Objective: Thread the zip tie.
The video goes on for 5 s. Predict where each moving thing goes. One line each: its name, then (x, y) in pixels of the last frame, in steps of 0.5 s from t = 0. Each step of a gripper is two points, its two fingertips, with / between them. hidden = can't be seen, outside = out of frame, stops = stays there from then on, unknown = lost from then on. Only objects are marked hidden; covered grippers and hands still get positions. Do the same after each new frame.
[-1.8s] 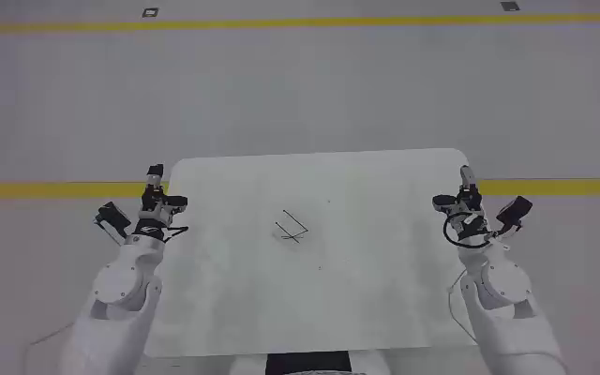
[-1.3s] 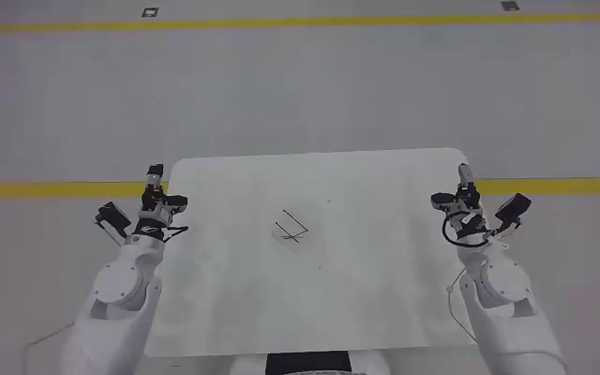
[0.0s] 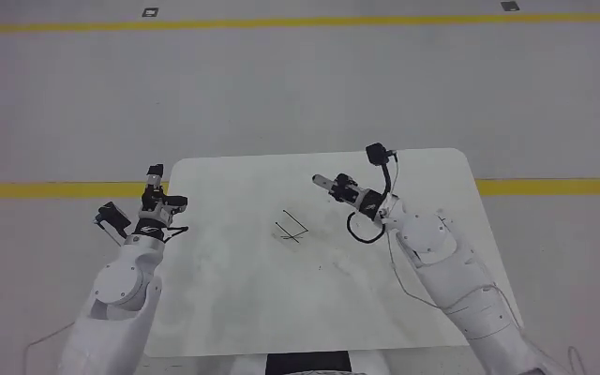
robot's right gripper: (314, 178)/(335, 183) (307, 184)/(329, 184) (267, 220)/(299, 204) (266, 232)/(301, 211) (268, 232)/(304, 210) (263, 237)/(300, 211) (263, 236)/(300, 208) (265, 232)/(301, 202) (281, 225)/(297, 212) (289, 222)/(295, 217) (289, 221)/(295, 216)

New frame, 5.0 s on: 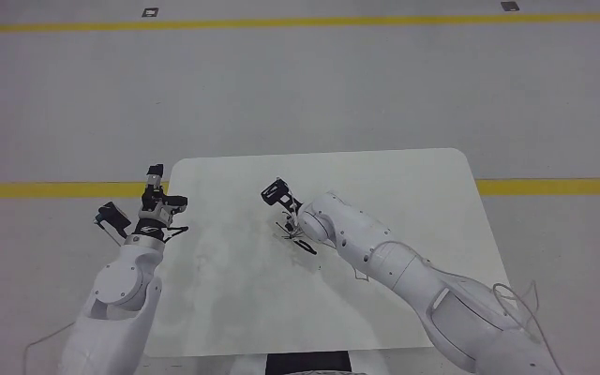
black zip tie: (295, 220) (296, 214) (299, 191) (299, 181) (299, 172) (296, 154) (288, 151) (289, 148) (290, 146) (286, 149) (281, 152)
robot's left gripper: (179, 199)/(157, 167) (179, 199)/(157, 167) (179, 199)/(157, 167) (175, 188)/(169, 165) (180, 173)/(207, 172) (198, 168)/(244, 192) (211, 168)/(255, 202) (222, 167)/(267, 203) (229, 162)/(274, 198) (229, 160)/(273, 194) (236, 157)/(279, 191)
robot's right gripper: (289, 221)/(295, 216) (292, 213)/(293, 212) (291, 193)/(291, 193) (289, 185)/(289, 185) (293, 171)/(293, 171) (295, 155)/(296, 155) (283, 150)/(284, 150) (285, 150)/(286, 151) (286, 150)/(286, 150) (282, 152)/(282, 152) (275, 156)/(276, 156)

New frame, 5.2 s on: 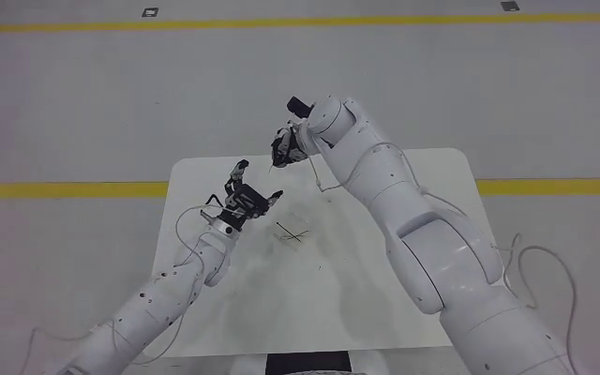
black zip tie: (279, 154) (280, 155) (279, 157) (277, 158) (277, 158) (273, 159) (267, 161) (258, 162) (253, 167) (244, 175) (244, 175)
robot's left gripper: (239, 159)/(281, 193) (249, 162)/(276, 184) (252, 163)/(272, 179) (255, 163)/(269, 175) (257, 163)/(269, 173) (264, 168)/(265, 168) (260, 166)/(260, 166) (253, 165)/(253, 166) (245, 173)/(246, 173) (239, 180)/(240, 180) (240, 182)/(240, 182)
robot's right gripper: (272, 157)/(273, 158) (274, 158)/(275, 159) (273, 160)/(273, 160) (271, 162)/(272, 162) (271, 161)/(271, 162) (271, 162)/(272, 162) (266, 143)/(294, 164) (278, 125)/(310, 158) (284, 127)/(309, 163) (293, 134)/(306, 175) (306, 134)/(298, 180)

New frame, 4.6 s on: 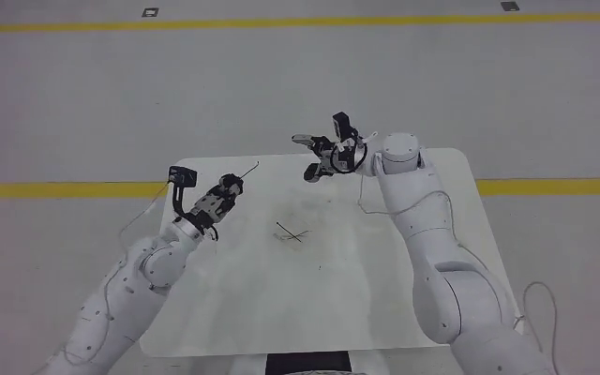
black zip tie: (242, 176) (245, 175) (246, 175) (244, 178) (245, 180) (245, 180) (245, 180) (245, 181) (246, 183) (246, 187) (244, 188)
robot's left gripper: (239, 179)/(240, 179) (239, 182)/(239, 182) (242, 183)/(242, 183) (232, 189)/(232, 188) (232, 189)/(232, 189) (232, 189)/(232, 189) (232, 189)/(232, 189) (232, 189)/(232, 189) (232, 189)/(232, 189) (240, 200)/(222, 175) (245, 206)/(221, 175)
robot's right gripper: (293, 134)/(306, 175) (305, 135)/(296, 180) (301, 137)/(289, 183) (301, 147)/(277, 193) (295, 156)/(274, 198) (277, 167)/(266, 191) (268, 168)/(262, 182) (263, 171)/(260, 177) (263, 174)/(263, 175) (263, 177)/(262, 177) (260, 179)/(260, 179)

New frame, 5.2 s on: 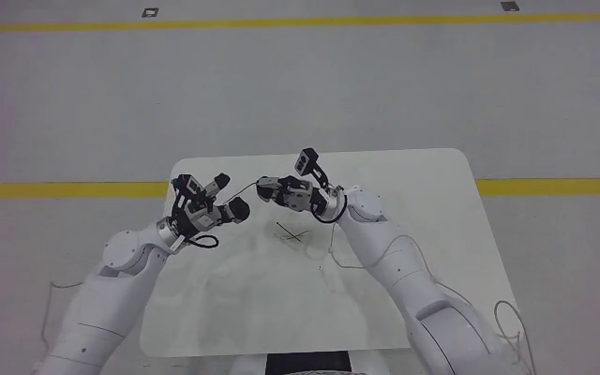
black zip tie: (242, 190) (240, 194) (237, 195) (237, 196) (236, 198) (236, 199) (237, 199) (235, 199) (232, 200) (223, 202) (202, 202)
robot's left gripper: (247, 208)/(224, 177) (248, 203)/(232, 180) (247, 199)/(236, 183) (243, 194)/(243, 193) (246, 197)/(240, 189) (248, 199)/(241, 188) (247, 197)/(246, 196) (245, 197)/(245, 197) (240, 197)/(240, 197) (228, 201)/(228, 201) (205, 198)/(205, 198)
robot's right gripper: (257, 182)/(257, 182) (256, 189)/(256, 189) (254, 190)/(254, 191) (254, 191)/(254, 191) (253, 193)/(253, 193) (251, 196)/(251, 197) (252, 195)/(252, 195) (254, 192)/(253, 194) (278, 172)/(275, 199) (280, 170)/(284, 192) (275, 204)/(303, 195)

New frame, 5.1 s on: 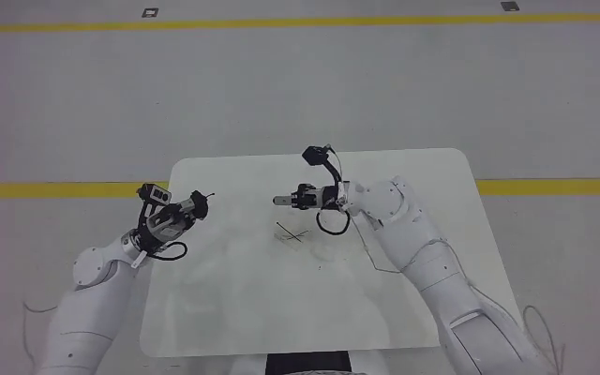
black zip tie: (198, 202) (188, 191) (188, 191) (188, 191) (188, 191) (188, 191) (188, 191) (188, 191) (188, 191) (188, 191) (198, 195)
black zip tie: (289, 232) (289, 232) (289, 232) (289, 232) (289, 232) (289, 232) (289, 232) (291, 222) (296, 197) (298, 187) (285, 164)
robot's left gripper: (206, 198)/(205, 198) (195, 187)/(195, 187) (195, 187)/(195, 187) (195, 187)/(195, 187) (195, 187)/(195, 187) (195, 187)/(195, 187) (195, 187)/(195, 187) (195, 187)/(195, 187) (195, 187)/(195, 187) (195, 187)/(195, 187) (206, 193)/(206, 193)
robot's right gripper: (273, 201)/(300, 194) (271, 220)/(303, 195) (264, 235)/(294, 206) (269, 233)/(301, 204) (281, 228)/(293, 217) (283, 232)/(291, 224) (283, 233)/(291, 226) (286, 230)/(288, 228) (291, 198)/(291, 198) (294, 184)/(294, 184) (282, 153)/(282, 153)

